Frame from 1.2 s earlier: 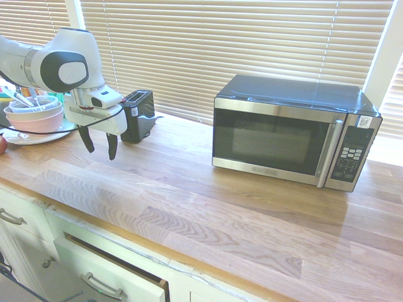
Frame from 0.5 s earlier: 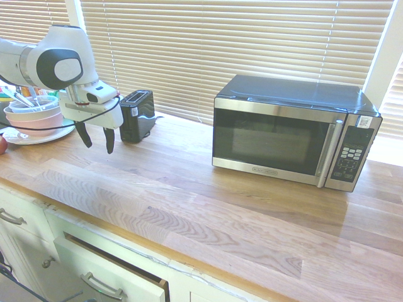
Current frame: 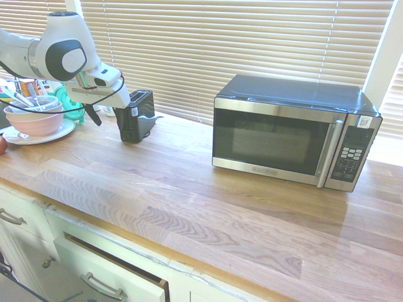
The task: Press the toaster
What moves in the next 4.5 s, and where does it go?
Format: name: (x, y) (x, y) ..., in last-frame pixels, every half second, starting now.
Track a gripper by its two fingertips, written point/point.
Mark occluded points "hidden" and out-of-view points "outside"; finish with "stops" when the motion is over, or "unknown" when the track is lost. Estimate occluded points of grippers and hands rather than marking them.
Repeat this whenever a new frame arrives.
gripper: (122, 125)/(101, 122) (126, 103)/(106, 101) (131, 102)/(110, 100) (128, 101)/(114, 100) (126, 103)/(118, 102) (126, 99)/(125, 99) (128, 102)/(128, 102) (126, 107)/(126, 107) (122, 107)/(122, 107) (127, 113)/(127, 113)

